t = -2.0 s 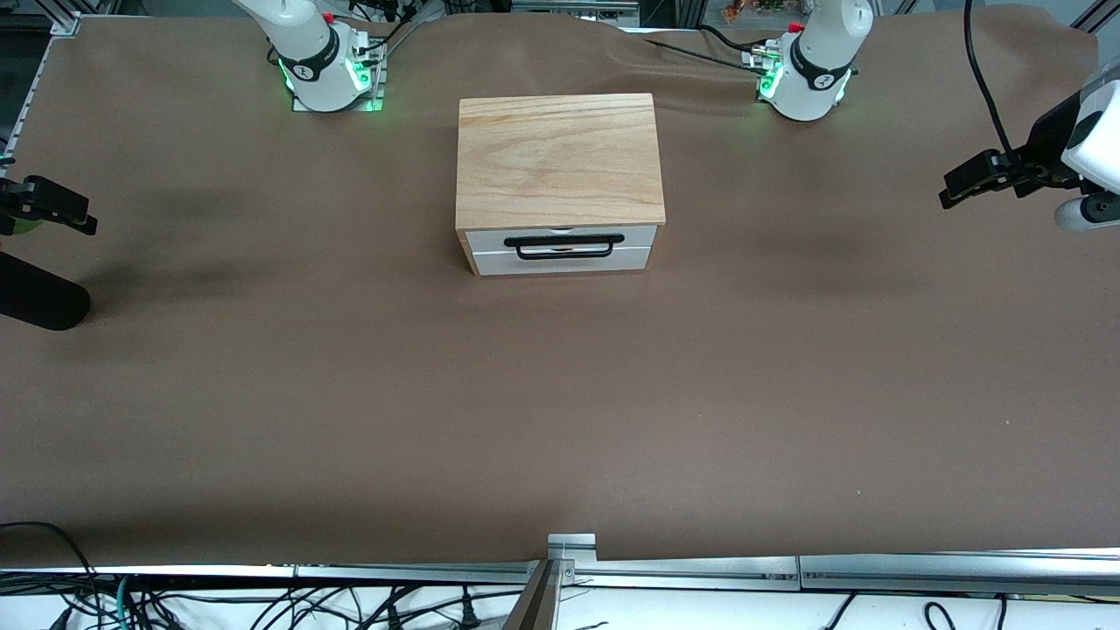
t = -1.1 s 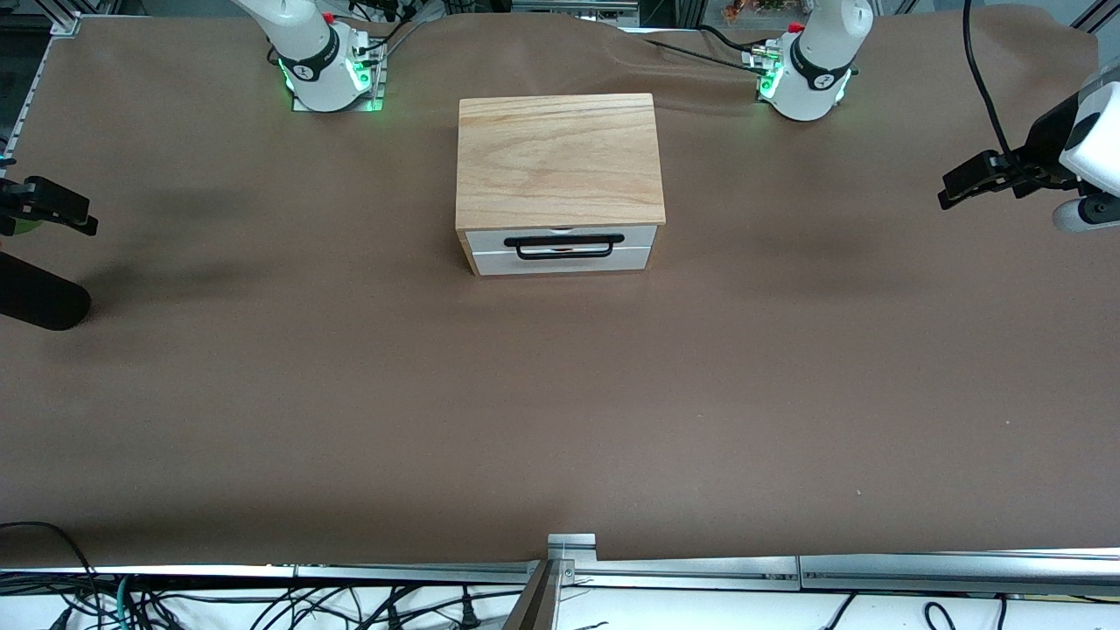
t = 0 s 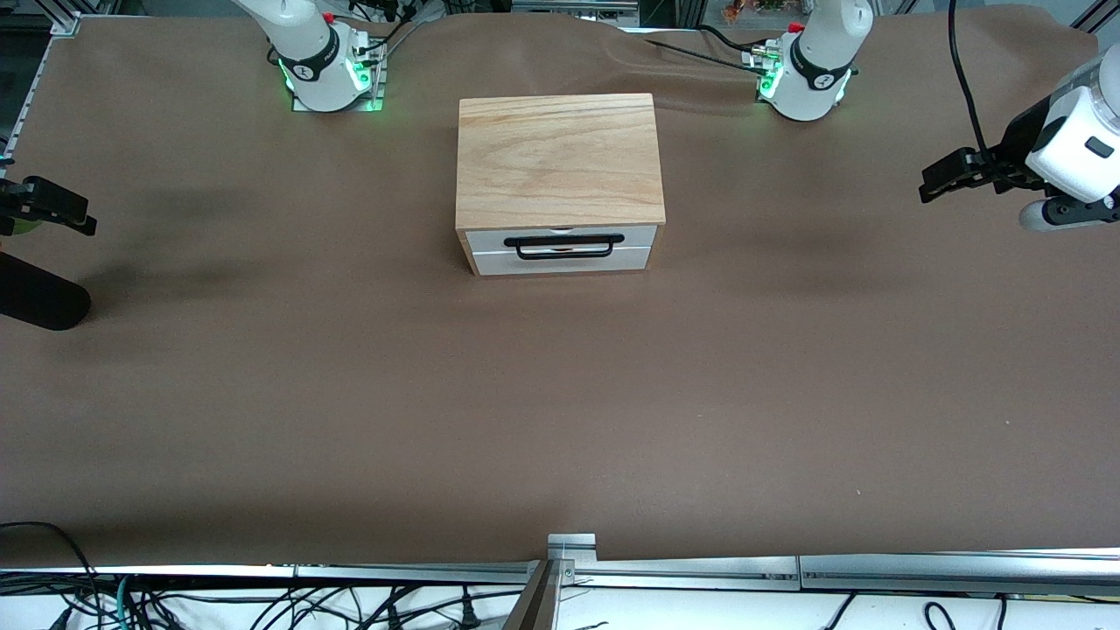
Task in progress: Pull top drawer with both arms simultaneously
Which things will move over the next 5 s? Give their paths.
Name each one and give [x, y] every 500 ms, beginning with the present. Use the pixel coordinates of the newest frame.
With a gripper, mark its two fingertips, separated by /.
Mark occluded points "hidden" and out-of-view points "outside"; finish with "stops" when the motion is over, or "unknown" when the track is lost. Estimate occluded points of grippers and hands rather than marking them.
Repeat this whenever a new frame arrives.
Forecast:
robot's left gripper: [924, 194]/[991, 185] [916, 191]/[983, 183] [882, 208]/[942, 203] [784, 260]/[833, 258] [702, 272]/[740, 272] [666, 270]/[683, 282] [623, 249]/[627, 272] [601, 240]/[604, 261] [593, 238]/[595, 254] [591, 239]/[592, 249] [604, 247]/[604, 257]
robot's right gripper: [15, 229]/[91, 229] [15, 229]/[90, 229] [96, 258]/[163, 253] [260, 280]/[294, 266] [365, 321]/[376, 306] [423, 325]/[427, 312] [470, 316]/[469, 299] [503, 300]/[500, 279] [520, 281]/[518, 259] [536, 266]/[535, 243] [541, 259]/[540, 243]

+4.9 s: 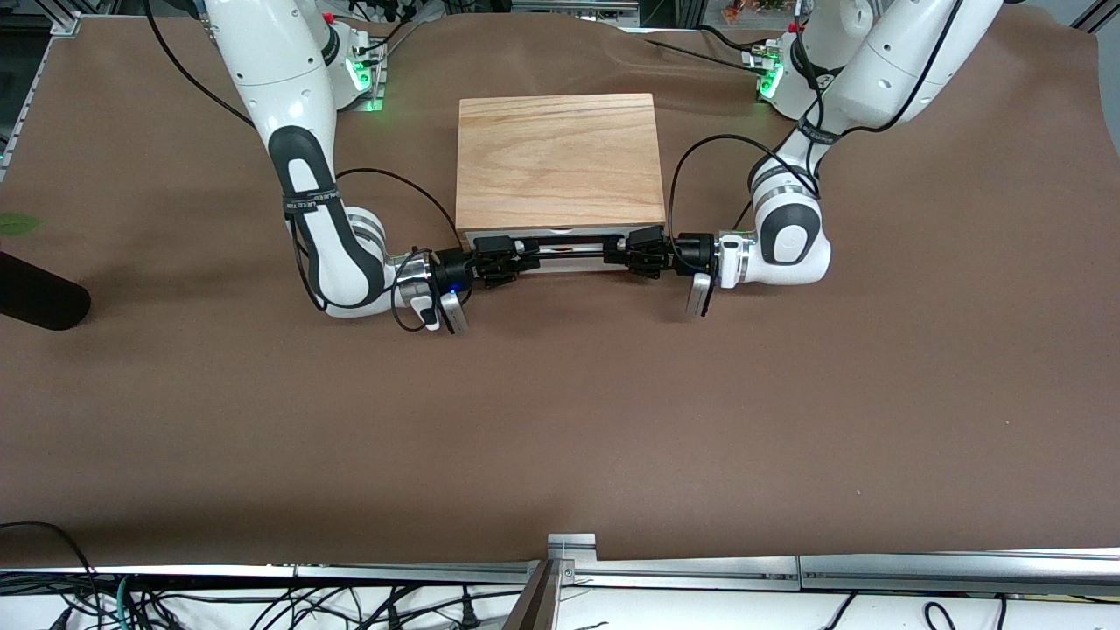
wooden drawer with white front and black handle: [560, 182] [560, 182] [560, 182] [560, 182] [560, 184] [560, 191] [560, 210] [560, 230] [560, 238] [560, 246] [560, 255]
robot's left gripper: [602, 247]/[603, 256] [603, 246]/[603, 255] [601, 245]/[601, 250] [601, 245]/[601, 250] [601, 245]/[601, 250] [602, 256]/[602, 261] [604, 278]/[604, 282] [612, 301]/[612, 304] [640, 328]/[640, 328] [663, 345]/[663, 348] [721, 326]/[731, 346]
robot's right gripper: [541, 260]/[540, 244] [538, 252]/[537, 237] [537, 248]/[536, 243] [538, 247]/[537, 243] [538, 248]/[537, 244] [538, 260]/[537, 256] [539, 281]/[539, 277] [535, 302]/[535, 299] [534, 308]/[534, 304] [533, 316]/[533, 313] [524, 337]/[525, 331]

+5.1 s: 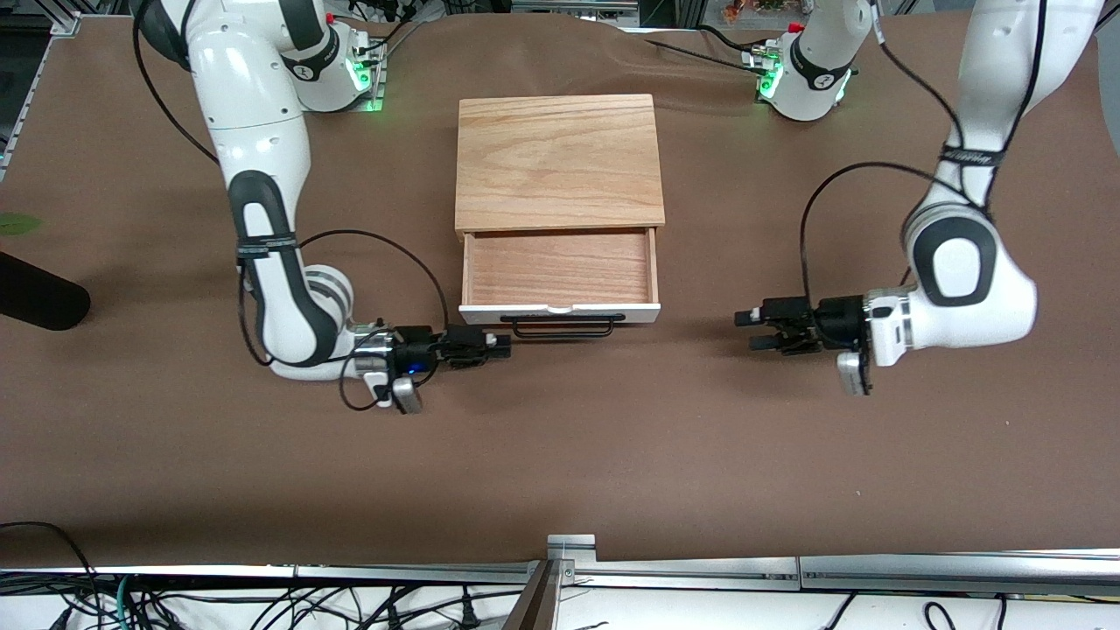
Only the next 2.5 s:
robot's left gripper: [736, 320]/[749, 341] [790, 287]/[821, 312] [862, 244]/[916, 271] [914, 238]/[979, 264] [915, 206]/[981, 216] [926, 188]/[991, 192]
robot's right gripper: [512, 350]/[513, 341] [457, 374]/[466, 353] [337, 357]/[371, 341] [233, 317]/[284, 311] [107, 274]/[178, 270] [16, 201]/[90, 209]

